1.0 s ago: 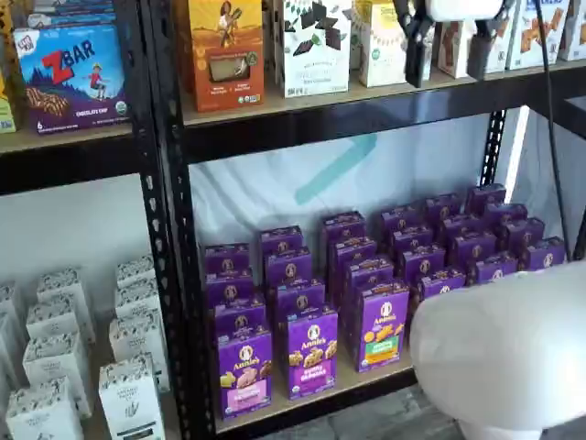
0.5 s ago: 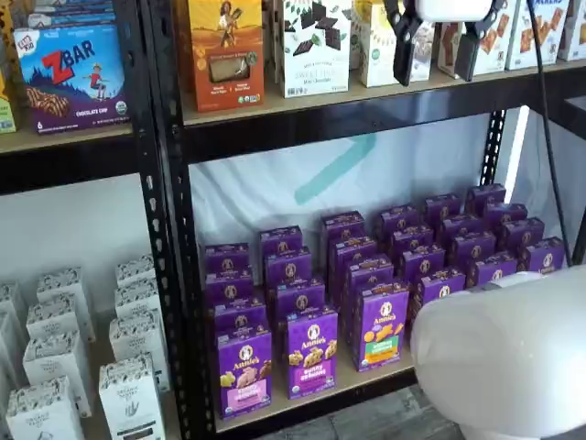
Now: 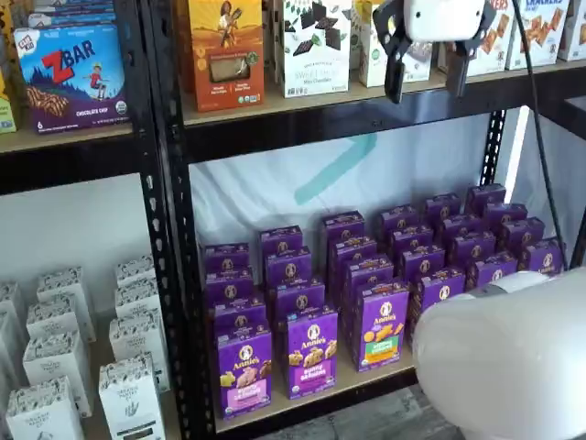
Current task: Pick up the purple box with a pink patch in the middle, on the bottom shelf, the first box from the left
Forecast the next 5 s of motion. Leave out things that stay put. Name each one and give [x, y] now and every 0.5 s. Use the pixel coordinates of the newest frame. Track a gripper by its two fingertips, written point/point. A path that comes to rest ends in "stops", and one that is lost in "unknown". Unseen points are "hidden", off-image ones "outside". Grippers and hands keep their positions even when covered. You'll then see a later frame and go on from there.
white gripper with black fingers: [394, 102]/[455, 97] [375, 141]/[434, 137] [360, 174]/[417, 170] [349, 196]/[404, 192] [336, 215]/[389, 210] [327, 233]/[378, 229] [323, 250]/[372, 245] [319, 266]/[366, 260] [312, 281]/[357, 275] [303, 295]/[347, 288] [298, 299]/[340, 292]

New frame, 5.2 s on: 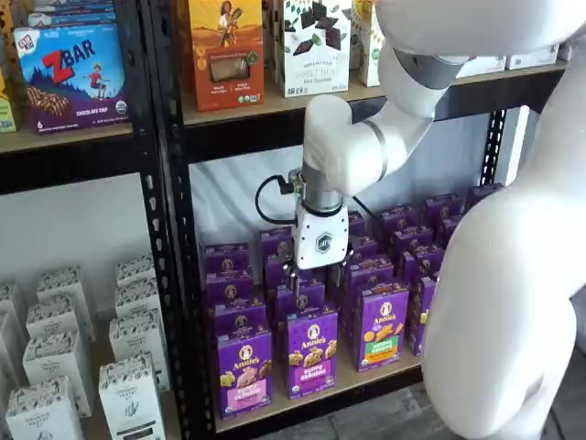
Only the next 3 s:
white gripper with black fingers: [297, 299]/[338, 292] [295, 299]/[336, 292] [291, 307]/[331, 299] [281, 325]/[322, 316] [269, 337]/[311, 328] [258, 341]/[299, 333] [246, 346]/[287, 338]

